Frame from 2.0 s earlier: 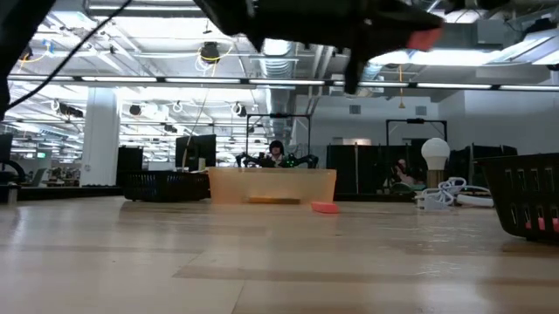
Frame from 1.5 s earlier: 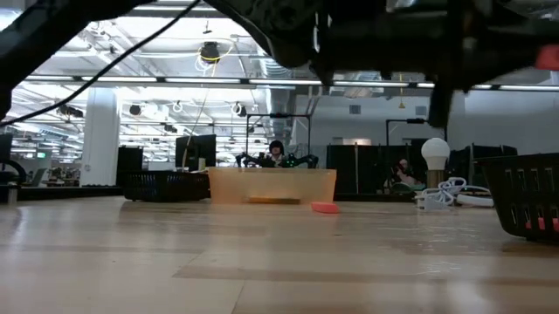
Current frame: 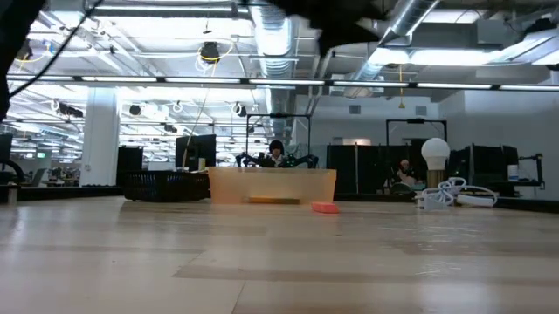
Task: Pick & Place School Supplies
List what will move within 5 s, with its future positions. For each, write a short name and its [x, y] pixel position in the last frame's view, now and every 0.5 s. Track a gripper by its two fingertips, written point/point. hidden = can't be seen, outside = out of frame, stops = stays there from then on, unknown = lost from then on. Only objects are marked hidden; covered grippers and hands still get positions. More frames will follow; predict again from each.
robot's left gripper: [387, 34]/[393, 15] [253, 70]/[256, 64] [212, 96]/[212, 96] [201, 117]/[201, 117] [202, 116]/[202, 116] [202, 116]/[202, 116] [202, 118]/[202, 118] [201, 118]/[201, 118] [202, 117]/[202, 117] [197, 127]/[197, 127] [199, 125]/[199, 125]
robot's right gripper: outside outside outside [310, 107]/[310, 107] [325, 160]/[325, 160] [339, 149]/[339, 149] [333, 182]/[333, 182] [333, 186]/[333, 186] [319, 184]/[319, 184] [306, 183]/[306, 183] [317, 196]/[317, 196]

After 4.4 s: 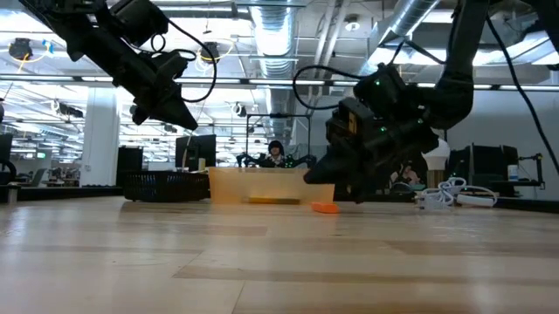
robot's left gripper: [197, 128]/[197, 128] [198, 126]/[198, 126] [200, 124]/[200, 124] [202, 122]/[202, 122] [202, 122]/[202, 122] [202, 122]/[202, 122] [202, 122]/[202, 122] [202, 121]/[202, 121] [203, 120]/[203, 120] [205, 118]/[205, 118] [207, 115]/[207, 115]
robot's right gripper: [303, 178]/[303, 178] [314, 193]/[314, 193] [336, 203]/[336, 203] [326, 183]/[326, 183] [323, 193]/[323, 193] [326, 201]/[326, 201] [335, 212]/[335, 212] [338, 215]/[338, 215] [344, 221]/[344, 221] [344, 221]/[344, 221] [320, 193]/[320, 193]

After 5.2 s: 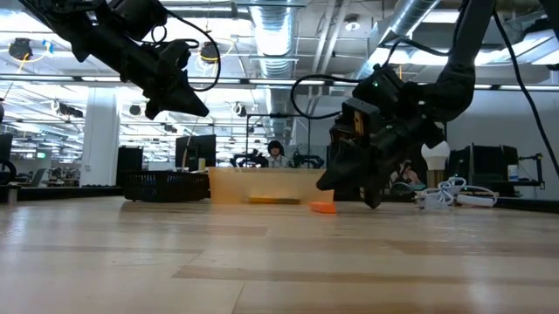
pink eraser: [322, 208] [322, 208] [322, 208] [322, 208] [322, 208] [324, 206] [325, 203] [331, 202] [336, 203] stops
robot's left gripper: [208, 114]/[208, 114] [207, 115]/[207, 115] [207, 115]/[207, 115] [207, 115]/[207, 115] [206, 116]/[206, 116] [201, 125]/[201, 125] [201, 126]/[201, 126] [203, 124]/[203, 124] [204, 122]/[204, 122] [210, 115]/[210, 114] [210, 114]/[212, 111]
robot's right gripper: [318, 188]/[318, 188] [307, 204]/[307, 204] [327, 214]/[327, 214] [331, 217]/[331, 217] [330, 218]/[330, 218] [333, 221]/[333, 221] [335, 223]/[335, 223] [336, 223]/[336, 223] [339, 221]/[339, 221] [367, 161]/[368, 162] [352, 128]/[360, 143]

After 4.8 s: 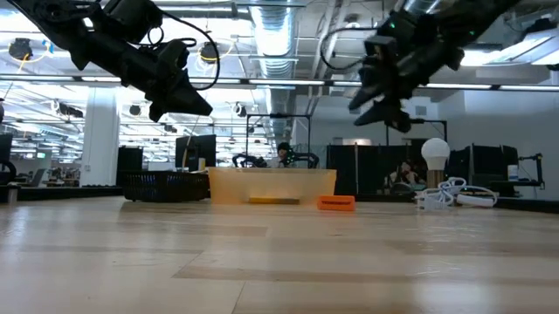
pink eraser: [336, 203] [336, 203] [336, 203] [336, 203] [336, 203] [336, 203] [336, 203] [380, 181] [453, 143] [525, 105] hidden
robot's right gripper: [353, 113]/[358, 126] [348, 156]/[355, 166] [335, 168]/[341, 177] [331, 177]/[338, 183] [323, 174]/[329, 180] [332, 188]/[337, 193] [331, 192]/[336, 196] [335, 218]/[337, 219] [330, 159]/[331, 160] [470, 85]/[470, 89] outside

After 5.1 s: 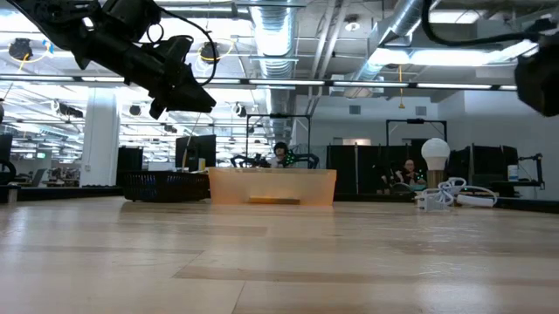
robot's left gripper: [212, 110]/[215, 105] [216, 103]/[219, 98] [206, 42]/[207, 33] outside outside [151, 1]/outside [162, 56]/[158, 47] [167, 79]/[166, 73] [169, 89]/[169, 83] [170, 95]/[171, 90] [159, 57]/[158, 50]
robot's right gripper: outside outside outside/[527, 30] outside outside outside [511, 5]/[469, 35] [461, 83]/[440, 100] [459, 81]/[440, 102] stops

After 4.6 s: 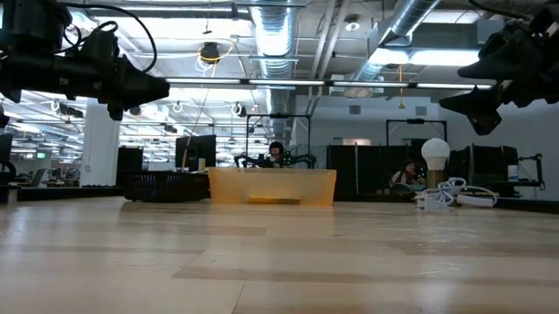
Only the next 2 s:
robot's left gripper: [170, 95]/[171, 89] [154, 46]/[152, 39] [150, 34]/[148, 26] [156, 44]/[154, 37] [166, 66]/[165, 59]

